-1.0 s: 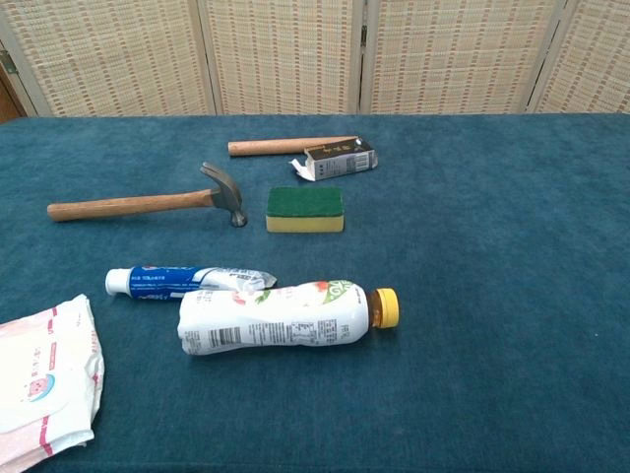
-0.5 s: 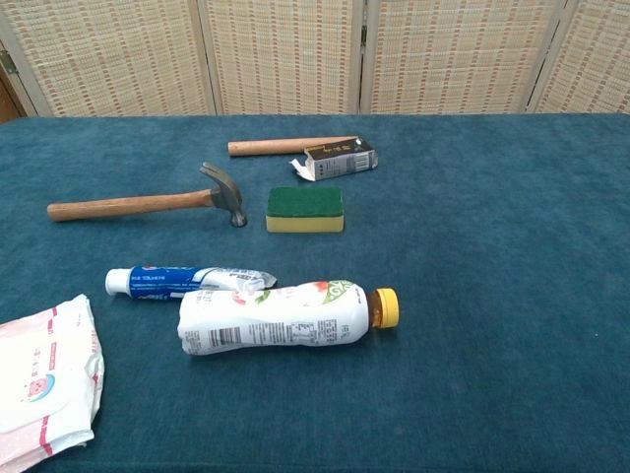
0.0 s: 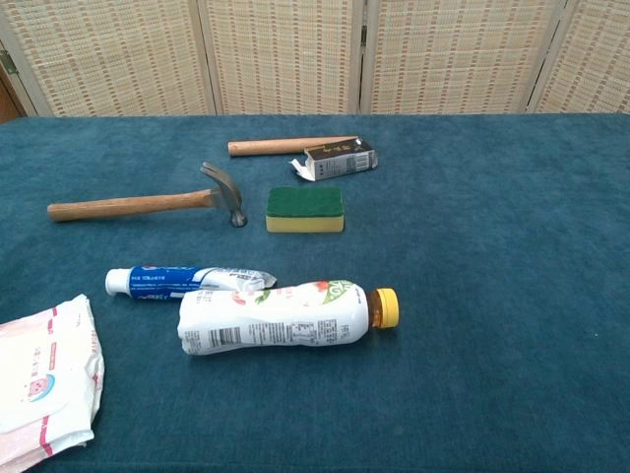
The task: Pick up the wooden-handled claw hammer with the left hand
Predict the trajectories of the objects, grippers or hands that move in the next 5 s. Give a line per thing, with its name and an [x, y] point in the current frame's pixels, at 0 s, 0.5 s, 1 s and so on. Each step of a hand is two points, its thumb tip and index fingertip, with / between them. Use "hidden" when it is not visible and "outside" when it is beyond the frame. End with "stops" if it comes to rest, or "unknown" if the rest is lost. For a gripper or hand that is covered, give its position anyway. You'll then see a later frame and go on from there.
wooden-handled claw hammer: [157, 202] [157, 202] [157, 202] [157, 202] [157, 202] [157, 202] [157, 200] [166, 186] [188, 152] [224, 136] [227, 157]
left robot hand: outside [81, 190]/[118, 128] [130, 204]/[163, 153] [158, 218]/[184, 182] [167, 216]/[184, 191] [175, 211]/[186, 190] [178, 208]/[187, 189] [193, 195]/[200, 177] [212, 168]/[218, 145] [245, 152]/[253, 126] [253, 172]/[260, 150]

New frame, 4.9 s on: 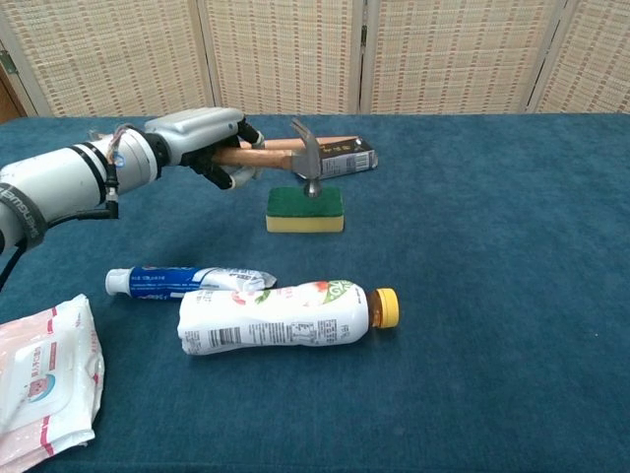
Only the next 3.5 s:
wooden-handled claw hammer: [228, 157] [221, 159] [213, 166] [203, 157] [175, 155] [148, 161] [139, 212] [139, 225]
left robot hand: [254, 171]/[261, 150] [249, 175]/[255, 152] [242, 183]/[248, 160] [232, 174]/[237, 151] [202, 169]/[207, 147] [181, 183]/[205, 125] [144, 184]/[169, 108] outside

